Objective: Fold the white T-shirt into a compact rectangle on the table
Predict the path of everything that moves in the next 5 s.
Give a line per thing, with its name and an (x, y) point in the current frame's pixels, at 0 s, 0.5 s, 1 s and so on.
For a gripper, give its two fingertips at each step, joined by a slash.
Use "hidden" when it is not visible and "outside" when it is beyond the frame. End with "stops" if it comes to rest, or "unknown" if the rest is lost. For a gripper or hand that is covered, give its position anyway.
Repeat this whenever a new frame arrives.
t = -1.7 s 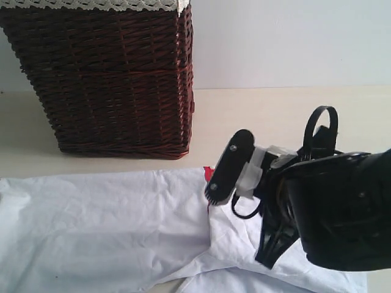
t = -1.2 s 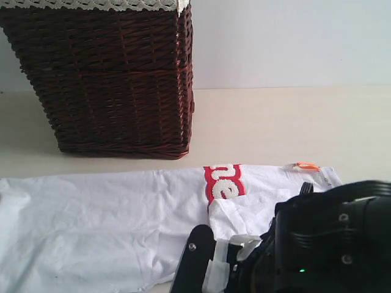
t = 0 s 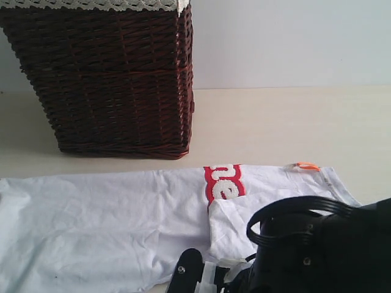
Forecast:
black robot gripper: (270, 292)/(283, 292) (273, 292)/(281, 292) (288, 292)/(296, 292) (287, 262)/(295, 258) (282, 270)/(295, 263) (275, 280)/(291, 269) (260, 275)/(280, 261) (253, 272)/(271, 259) (279, 281)/(294, 275) (310, 292)/(326, 292) (295, 292)/(307, 290)

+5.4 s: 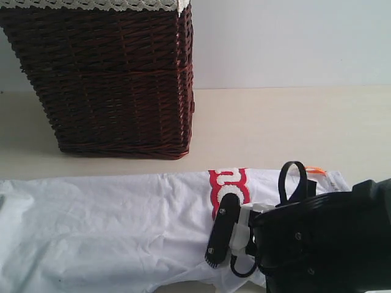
white T-shirt with red lettering: (175, 236) (175, 234) (175, 234) (175, 234) (175, 234) (175, 234) (175, 234) (174, 233) (169, 230) (166, 228) (169, 227)
black robot gripper: (283, 291)/(292, 287) (285, 241)/(292, 239) (269, 215)/(287, 209) (252, 265)/(273, 253) (228, 261)/(250, 250) (225, 257)/(245, 247) (220, 276)/(231, 271) (220, 270)/(228, 266) (214, 248)/(222, 244) (244, 221)/(251, 218) (294, 199)/(301, 198)

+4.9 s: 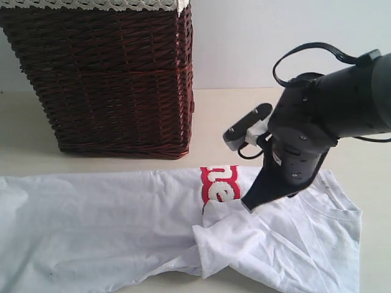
white T-shirt with red lettering: (166, 228) (182, 224) (233, 219) (235, 219) (235, 219) (235, 219) (234, 220) (236, 212) (217, 207) (166, 226) (153, 233)
black robot gripper: (287, 197)/(294, 195) (321, 208)/(328, 208) (379, 211)/(385, 210) outside outside outside outside outside (298, 114)/(305, 113) (125, 171)/(141, 168) (128, 225)/(149, 220)

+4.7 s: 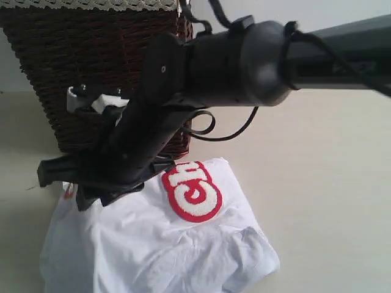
white T-shirt with red lettering: (154, 233) (153, 233) (153, 233) (153, 233) (153, 233) (153, 233) (153, 233) (153, 233) (156, 230) (203, 208) (250, 212)
black robot gripper: (81, 209)/(106, 204) (158, 236)/(178, 230) (183, 267)/(198, 263) (110, 285)/(127, 284) (61, 292)/(79, 292) (59, 292)/(71, 292) (56, 290)/(65, 289) (54, 285)/(62, 281) (121, 189)/(129, 185) (298, 133)/(306, 129) outside

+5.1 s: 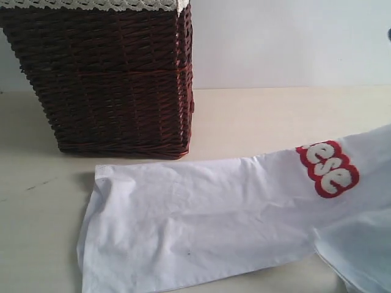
white T-shirt with red lettering: (260, 215) (261, 216) (263, 218) (264, 219) (264, 219) (264, 219) (261, 216) (257, 214) (257, 214) (257, 214) (253, 210)
black robot gripper: outside outside outside (390, 292)/(390, 292) (376, 292)/(390, 292) (379, 292)/(387, 292) (376, 247)/(383, 245) (373, 201)/(380, 198) (383, 185)/(386, 179) (389, 180)/(390, 174) (370, 185)/(376, 181)

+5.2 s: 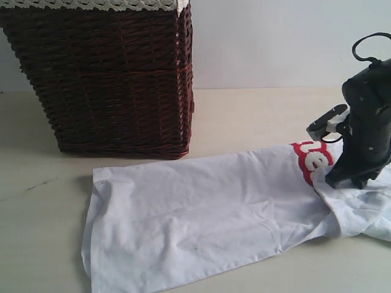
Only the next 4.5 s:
white T-shirt with red lettering: (250, 207) (249, 205) (249, 205) (249, 205) (249, 205) (249, 205) (245, 203) (238, 201) stops
black robot gripper: (358, 188)/(365, 185) (390, 211)/(390, 208) (369, 202)/(376, 199) (347, 191)/(357, 186) (329, 203)/(348, 191) (346, 208)/(359, 200) (336, 192)/(343, 187) (308, 169)/(315, 166) (304, 184)/(313, 180) (354, 169)/(382, 153)

